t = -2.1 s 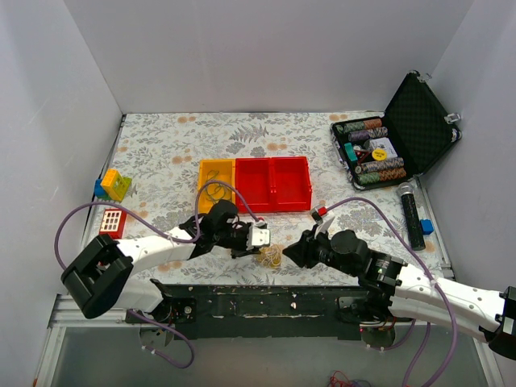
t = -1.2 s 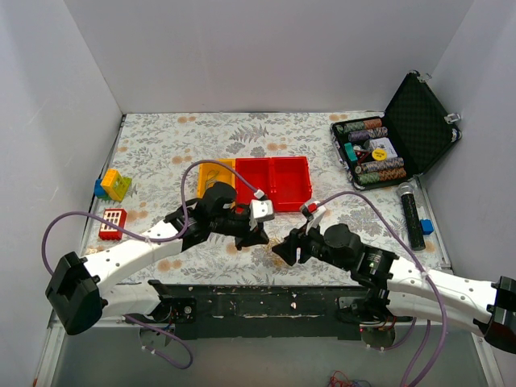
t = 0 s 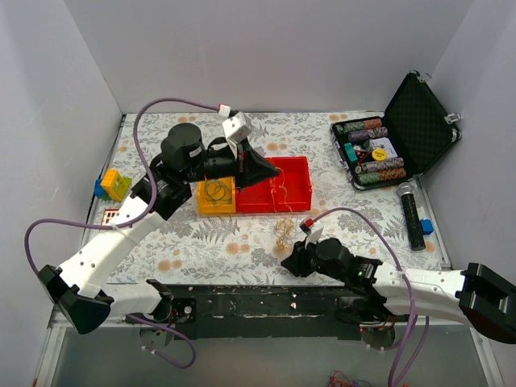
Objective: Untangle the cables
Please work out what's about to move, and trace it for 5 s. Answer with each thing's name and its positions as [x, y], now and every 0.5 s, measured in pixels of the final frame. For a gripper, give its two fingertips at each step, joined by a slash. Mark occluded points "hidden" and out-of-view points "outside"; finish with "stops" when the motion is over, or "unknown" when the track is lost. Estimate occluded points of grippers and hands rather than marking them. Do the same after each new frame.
yellow cable: [281, 206] [275, 204] [271, 200] [272, 200] [275, 203] [272, 194] [274, 196] [270, 192] [273, 188] [285, 164] [268, 127]
yellow cable: [283, 229] [275, 228] [270, 220] [272, 219] [275, 230] [269, 207] [275, 213] [268, 203] [267, 214] [286, 248] [293, 268]
yellow cable: [283, 231] [275, 232] [269, 223] [272, 222] [276, 235] [267, 212] [275, 218] [267, 205] [266, 217] [287, 252] [297, 273]
white cable: [283, 234] [276, 230] [270, 219] [272, 217] [276, 226] [271, 202] [274, 207] [269, 200] [268, 212] [284, 245] [290, 263]
robot's left gripper: [279, 171]/[280, 172] [273, 140]/[274, 141] [275, 168]/[275, 170] [276, 171]/[276, 173] [276, 172]/[277, 173] [277, 166]/[277, 167] [274, 167]/[275, 169] [275, 169]/[275, 170] [276, 162]/[276, 164] [274, 143]/[274, 144] [251, 61]/[252, 64]
robot's right gripper: [281, 262]/[285, 260] [283, 259]/[293, 254] [278, 217]/[294, 206] [274, 209]/[290, 200] [273, 207]/[284, 200] [274, 205]/[278, 203] [279, 197]/[287, 193] [278, 191]/[287, 187] [267, 200]/[271, 198] [279, 233]/[282, 232] [289, 257]/[294, 255]

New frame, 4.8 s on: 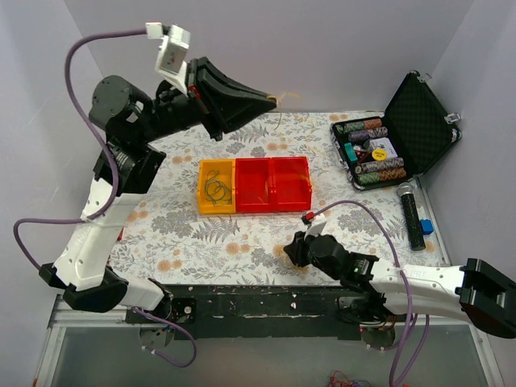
yellow cable: [282, 135] [248, 116] [274, 157] [258, 169] [261, 167] [259, 157] [252, 161] [252, 176] [253, 184] stops
yellow cable: [293, 261] [293, 277] stops
yellow cable: [298, 265] [296, 285] stops
robot's left gripper: [275, 98]/[275, 100] [244, 71]/[245, 73] [263, 127]/[264, 128] [263, 129]/[264, 130] [259, 130]/[260, 131] [258, 115]/[259, 116] [253, 122]/[254, 123] [253, 150]/[254, 151] [256, 170]/[257, 171] [259, 188]/[260, 189] [265, 175]/[268, 179]
robot's right gripper: [284, 247]/[288, 245] [290, 256]/[295, 255] [290, 248]/[294, 246] [293, 247]/[298, 246] [294, 247]/[299, 245] [295, 247]/[299, 245] stops

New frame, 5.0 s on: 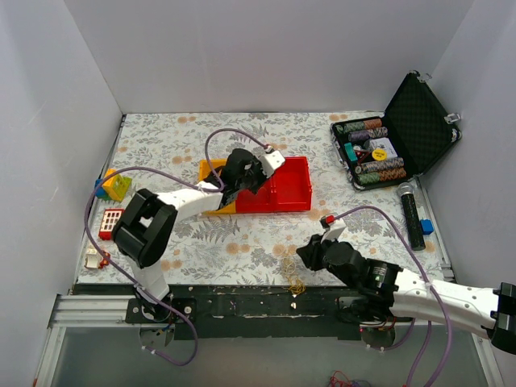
yellow cable: [293, 277] [293, 277] [293, 277] [293, 277] [293, 277] [291, 268] [286, 245] [285, 241] [279, 241] [271, 230] [285, 230]
yellow cable: [296, 285] [296, 285] [296, 285] [296, 285] [296, 285] [295, 278] [291, 252] [286, 248] [278, 250] [264, 236] [285, 243]
white cable: [289, 267] [289, 267] [289, 267] [289, 267] [289, 267] [288, 261] [283, 243] [282, 240] [277, 241] [270, 237] [276, 238]
robot's left gripper: [264, 175]/[267, 179] [255, 171]/[269, 191] [251, 156]/[269, 181] [283, 236]/[286, 265] [298, 237]/[300, 257] [294, 245]/[294, 246] [298, 227]/[298, 229] [296, 222]/[296, 223] [298, 217]/[298, 218] [305, 209]/[305, 211] [308, 197]/[309, 199]
robot's right gripper: [297, 249]/[301, 248] [298, 248]/[303, 247] [300, 247]/[304, 246] [306, 248]/[310, 246] [311, 246]/[315, 245] [311, 244]/[316, 242] [307, 239]/[318, 235] [287, 228]/[300, 220] [279, 227]/[291, 217] [271, 220]/[281, 213] [269, 213]/[271, 212]

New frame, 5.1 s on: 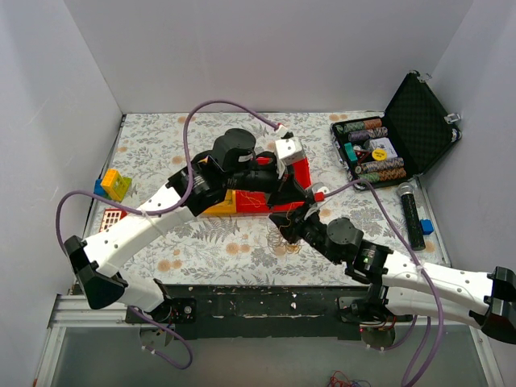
yellow cable: [289, 231] [291, 209] [294, 200] [296, 200] [299, 197] [300, 192] [296, 178] [282, 147] [277, 143] [269, 148] [277, 154]
yellow cable: [290, 245] [281, 232] [286, 223] [290, 216] [296, 209] [297, 211] [283, 233] [254, 203] [277, 194] [256, 195] [274, 209]
white cable: [277, 238] [282, 248] [293, 240] [289, 233] [290, 233] [290, 238] [289, 239] [288, 230] [272, 228] [259, 218] [269, 231]
robot's left gripper: [308, 197]/[309, 198] [319, 159]/[319, 161] [317, 152]/[317, 154] [315, 167]/[315, 169] [314, 171]/[314, 173] [314, 158]/[314, 160] [312, 128]/[312, 130] [282, 50]/[284, 52] [273, 46]/[275, 48] [281, 69]/[282, 72] [283, 76]/[285, 78]
robot's right gripper: [270, 216]/[271, 215] [280, 251]/[284, 249] [284, 245]/[292, 240] [290, 225]/[309, 213] [282, 213]/[302, 198] [276, 215]/[283, 211] [275, 247]/[283, 242] [280, 262]/[291, 256] [280, 252]/[290, 246] [274, 214]/[290, 202] [263, 219]/[274, 209]

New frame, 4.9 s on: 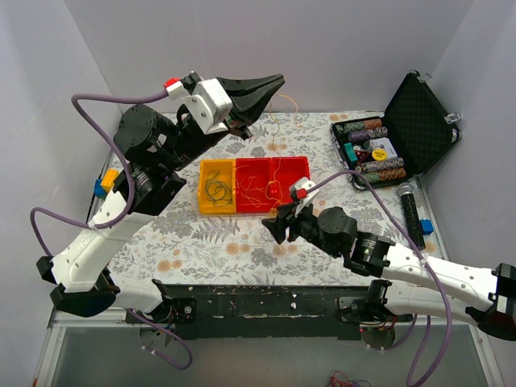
yellow cable: [277, 154] [278, 154] [276, 153] [279, 151] [263, 144] [261, 140] [255, 134] [242, 115] [237, 101] [273, 135] [275, 134]
yellow cable: [274, 210] [273, 207] [268, 206] [259, 226] [256, 230] stops
white cable: [269, 231] [270, 228] [276, 238] [278, 235] [262, 228] [261, 228] [262, 226] [272, 233] [290, 243] [298, 237] [304, 235]
robot's left gripper: [283, 75]/[285, 78] [279, 77]/[280, 80] [272, 67]/[274, 69] [277, 62]/[279, 64] [257, 48]/[259, 50] [249, 34]/[251, 37] [243, 30]/[245, 33] [214, 9]/[217, 12] outside [268, 60]/[270, 62] [262, 63]/[264, 65]
robot's right gripper: [263, 220]/[276, 208] [270, 213]/[270, 213] [280, 231]/[280, 231] [277, 237]/[277, 237] [279, 235]/[290, 229] [273, 234]/[286, 226] [261, 232]/[271, 226] [266, 236]/[266, 236] [295, 255]/[295, 255] [300, 243]/[300, 243] [306, 245]/[306, 245]

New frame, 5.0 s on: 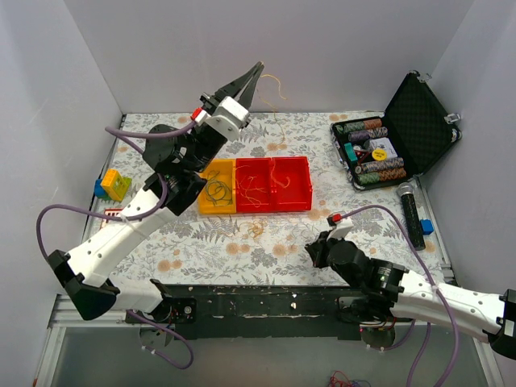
yellow cable: [275, 133] [261, 146] [255, 152] [255, 166] [253, 180] [254, 189] [255, 192] [255, 190] [255, 188] stops
robot's left gripper: [261, 62]/[263, 64] [256, 66]/[258, 68] [254, 73]/[256, 75] [258, 91]/[259, 93] [256, 145]/[257, 146] [256, 162]/[256, 163] [259, 178]/[260, 179] [259, 159]/[270, 178] [252, 136]/[267, 158] [254, 189]/[259, 217] [256, 227]/[253, 252]

